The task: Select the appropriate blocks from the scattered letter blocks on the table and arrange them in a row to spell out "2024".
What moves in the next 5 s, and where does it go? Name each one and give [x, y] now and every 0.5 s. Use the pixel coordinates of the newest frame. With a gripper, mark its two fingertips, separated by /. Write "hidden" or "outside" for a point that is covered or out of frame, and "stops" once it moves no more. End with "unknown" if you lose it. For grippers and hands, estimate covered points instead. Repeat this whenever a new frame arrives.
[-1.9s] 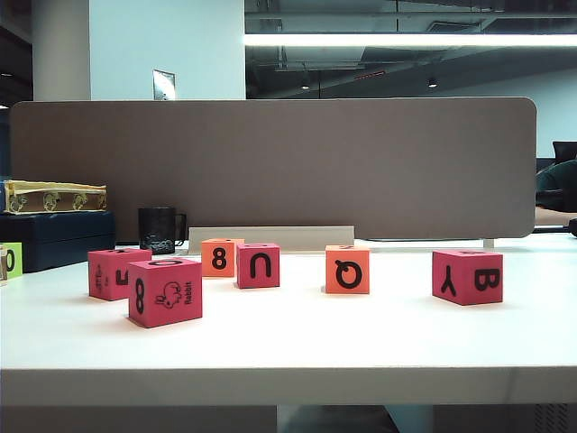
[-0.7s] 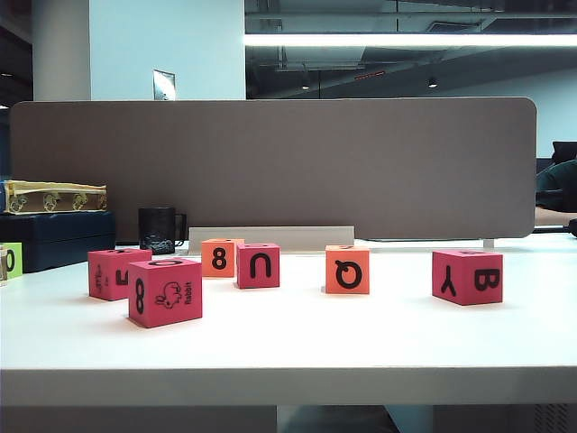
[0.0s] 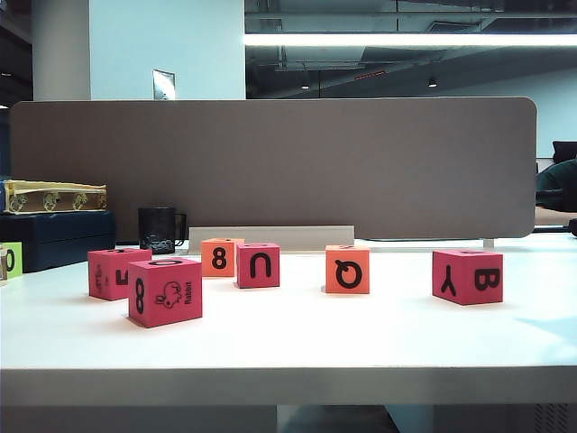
robot's left gripper: outside/[0, 6] [43, 31]/[45, 30] [55, 39]/[58, 38] [78, 90]/[81, 89] [188, 123]/[190, 122] [227, 170]/[259, 168] [241, 220]/[263, 229] [249, 247]/[273, 262] [243, 254]/[268, 258] [245, 226]/[279, 216] [235, 223]/[277, 223]
robot's right gripper: outside outside [445, 7]/[447, 8] [434, 48]/[436, 49] [412, 45]/[413, 46] [426, 57]/[428, 58] [414, 54]/[415, 55] [415, 55]/[416, 56] [409, 53]/[410, 54] stops

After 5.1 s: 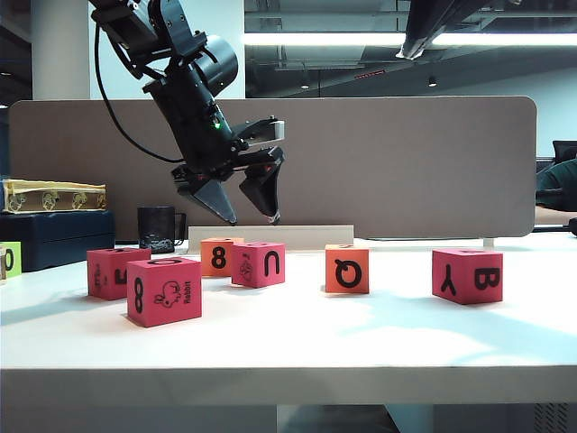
pink block with letter U and violin picture: [258, 265] [258, 265] [258, 261] [251, 236] [255, 237] [258, 247] [284, 262] [290, 266] stops
robot's left gripper: [235, 223]/[278, 224] [239, 256]/[280, 258] [246, 265]/[272, 267] [237, 243]/[268, 239] [244, 247]/[280, 241] [243, 252]/[280, 244] [270, 270]/[308, 262] [267, 277]/[322, 266] [256, 224]/[319, 213] [145, 195]/[198, 202] [110, 207]/[154, 213]
robot's right gripper: [405, 51]/[406, 52] [406, 52]/[408, 53] [406, 52]/[408, 53] [406, 52]/[408, 53] [406, 52]/[408, 53] [408, 52]/[409, 53] [407, 52]/[409, 53] [411, 54]/[412, 55] [410, 53]/[412, 54] [412, 54]/[414, 55] [378, 29]/[379, 30]

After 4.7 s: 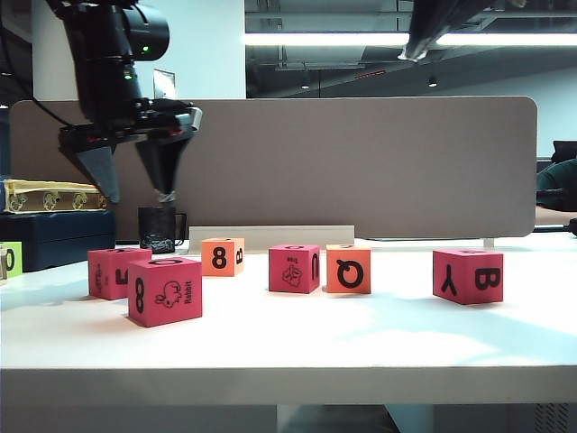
pink block with number 5: [120, 274] [120, 274] [120, 274] [132, 273] [181, 266] [212, 260] [232, 259] [234, 269] [223, 268] stops
robot's left gripper: [117, 206]/[168, 209] [111, 212]/[152, 218] [94, 275]/[135, 284] [108, 282]/[129, 287] [174, 274]/[192, 280] [215, 263]/[233, 269] [223, 262]/[246, 269] [204, 256]/[237, 273] [184, 255]/[217, 277] [168, 245]/[204, 271] [157, 186]/[199, 196]
robot's right gripper: [406, 50]/[408, 51] [356, 16]/[357, 18] [334, 6]/[335, 7] [334, 6]/[336, 8] [338, 13]/[340, 15] [338, 13]/[340, 15] [338, 13]/[340, 15] [339, 13]/[340, 15] [339, 13]/[340, 15] [339, 13]/[340, 15] [389, 61]/[390, 62]

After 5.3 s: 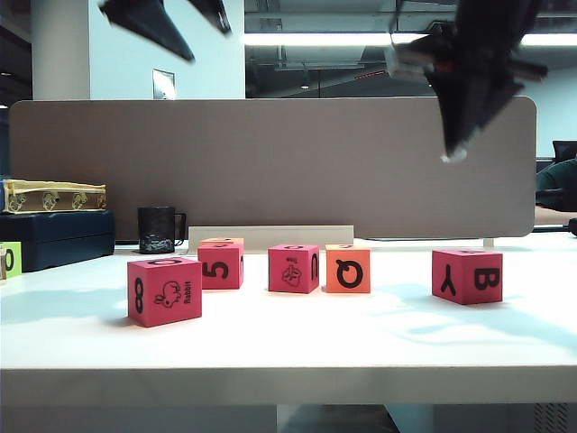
pink block with letters Y and B: [467, 277] [467, 277] [468, 277] [471, 276] [463, 252] [460, 239] [440, 234] [415, 237] [422, 259] [420, 265] [417, 271]
robot's left gripper: [190, 59]/[227, 32] outside outside outside outside stops
robot's right gripper: [446, 156]/[448, 156] [435, 220]/[500, 224] [434, 270]/[496, 265] [449, 278]/[478, 276] [453, 277]/[475, 273] [442, 240]/[459, 236] [432, 239]/[435, 233] [399, 234]/[401, 232] [411, 262]/[411, 257] [408, 266]/[411, 257] [410, 268]/[418, 253]

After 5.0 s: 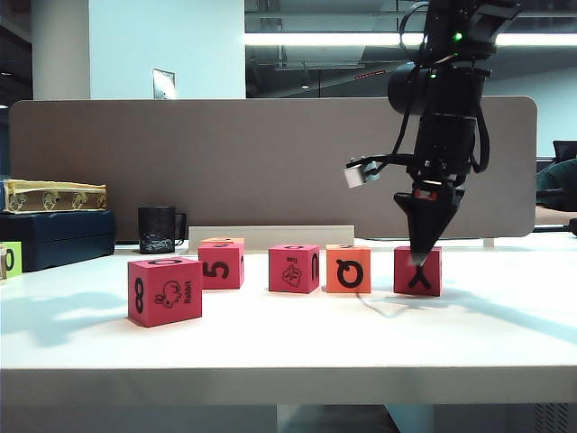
pink block with letter U and violin picture: [294, 269] [294, 269] [294, 269] [294, 269] [294, 269] [292, 269] [286, 268] [274, 268] stops
pink block with letters Y and B: [417, 271] [417, 271] [417, 271] [417, 271] [414, 270] [402, 270] [382, 269] [360, 269] stops
orange block with letter Q: [348, 269] [348, 269] [348, 269] [348, 269] [348, 269] [344, 269] [333, 268] [316, 268] stops
robot's left gripper: outside outside outside outside outside outside outside outside outside [162, 46]/[185, 41] [197, 138]/[214, 137]
robot's right gripper: [411, 267]/[418, 253] [385, 205]/[411, 196] [429, 208]/[430, 208] [462, 238]/[464, 238] [443, 264]/[444, 264] [425, 269]/[426, 268] [404, 267]/[406, 267] [378, 263]/[380, 264] [405, 261]/[406, 261] [385, 170]/[386, 170] [364, 117]/[365, 118]

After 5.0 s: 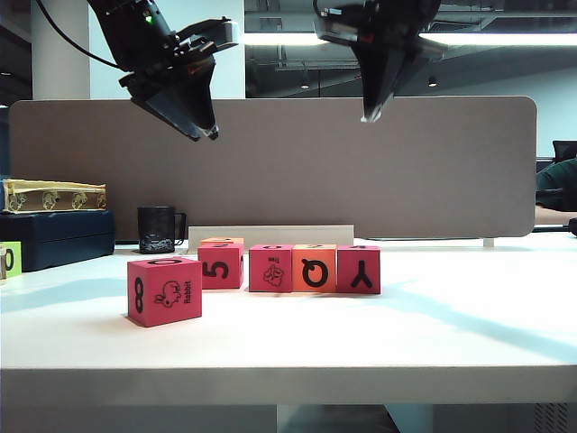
robot's left gripper: [196, 137]/[215, 136] [203, 136]/[205, 136] [223, 196]/[224, 196] [223, 235]/[224, 235] [225, 246]/[226, 246] [226, 249]/[227, 250] [229, 250]/[230, 250] [217, 214]/[218, 214] [202, 237]/[203, 237] [209, 252]/[211, 251] [214, 256]/[216, 255]
robot's right gripper: [364, 120]/[365, 120] [336, 45]/[337, 46] [315, 27]/[317, 28] [314, 26]/[315, 27] [314, 26]/[315, 27] [314, 26]/[315, 27] [311, 25]/[313, 26] stops

